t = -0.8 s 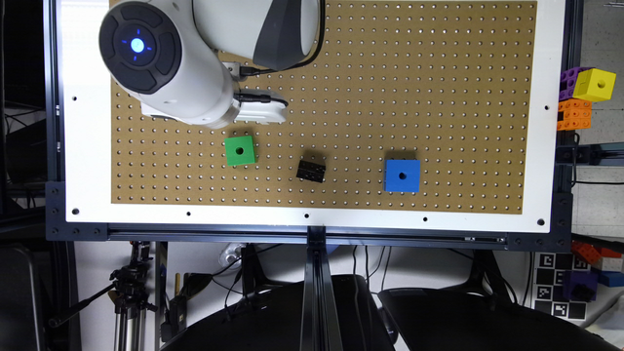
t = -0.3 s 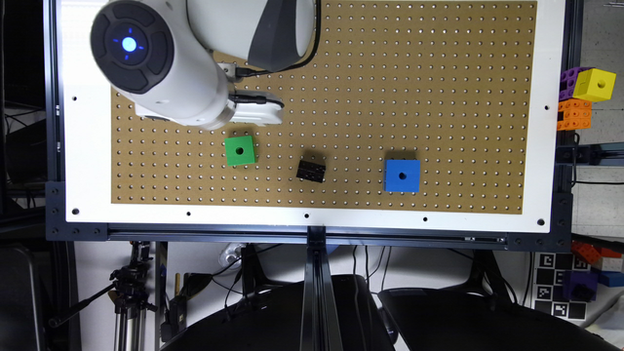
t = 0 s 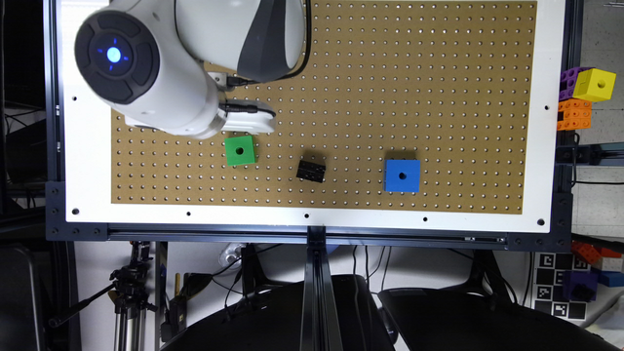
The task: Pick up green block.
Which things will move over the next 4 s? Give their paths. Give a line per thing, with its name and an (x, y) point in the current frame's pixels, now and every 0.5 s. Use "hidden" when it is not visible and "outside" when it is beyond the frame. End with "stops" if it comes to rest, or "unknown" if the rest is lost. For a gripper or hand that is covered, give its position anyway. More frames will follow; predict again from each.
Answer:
green block: (240, 151) (240, 151) (240, 151) (240, 151) (240, 151) (240, 151) (236, 151) (230, 150) (226, 149)
gripper: (229, 128) (231, 144) (237, 149) (240, 149) (240, 150) (240, 150) (235, 150) (229, 149) (224, 147)

